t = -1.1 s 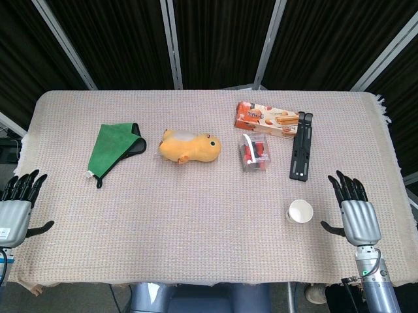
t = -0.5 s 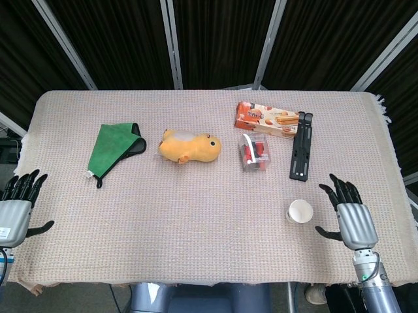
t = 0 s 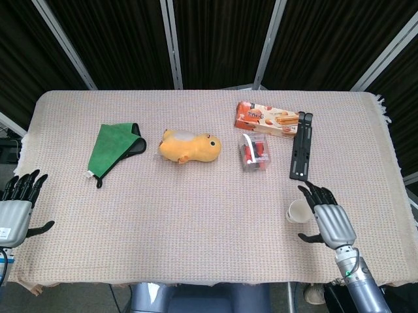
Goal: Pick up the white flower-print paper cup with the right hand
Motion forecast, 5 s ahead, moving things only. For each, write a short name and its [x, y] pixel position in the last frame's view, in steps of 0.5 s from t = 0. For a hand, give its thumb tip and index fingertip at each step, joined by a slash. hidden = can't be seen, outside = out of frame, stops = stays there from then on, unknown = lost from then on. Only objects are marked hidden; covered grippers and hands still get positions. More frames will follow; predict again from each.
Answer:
white flower-print paper cup: [299, 212] [299, 212] [299, 212] [299, 213] [289, 208] [279, 206] [286, 206] [293, 205] [295, 205] [291, 202] [279, 196]
right robot hand: [298, 235]/[298, 186] [290, 234]/[286, 194] [290, 228]/[288, 199] [294, 224]/[293, 203] [284, 217]/[286, 199] [276, 214]/[277, 197] [283, 215]/[285, 195] [288, 215]/[289, 191] [289, 213]/[290, 193] [284, 210]/[287, 192] [273, 203]/[278, 187]

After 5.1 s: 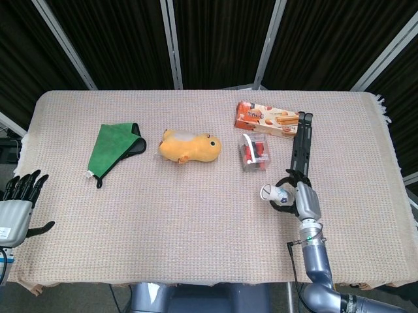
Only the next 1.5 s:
right robot hand: [270, 202]/[276, 186] [267, 203]/[275, 188] [271, 205]/[280, 192] [278, 207]/[287, 188]

